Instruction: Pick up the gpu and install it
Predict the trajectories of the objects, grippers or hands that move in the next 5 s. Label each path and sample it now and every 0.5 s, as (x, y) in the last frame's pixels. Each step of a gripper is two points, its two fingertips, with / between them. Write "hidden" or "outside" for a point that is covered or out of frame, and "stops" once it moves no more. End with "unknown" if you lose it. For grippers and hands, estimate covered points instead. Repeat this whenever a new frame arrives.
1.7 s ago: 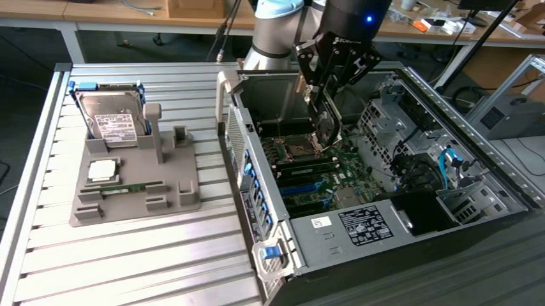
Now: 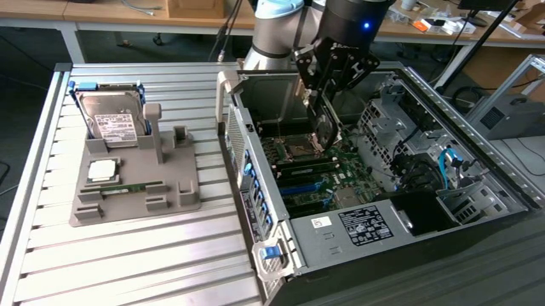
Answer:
graphics card: (319, 117) (319, 118) (319, 119) (318, 120) (318, 121) (317, 122) (315, 126) (314, 129) stops
gripper: (323, 104)/(313, 104) (323, 105)/(313, 105) (322, 106)/(313, 106) (322, 107)/(312, 107) (322, 108)/(312, 109) (321, 110)/(311, 111) (319, 114)/(310, 115) (318, 117)/(309, 118) stops

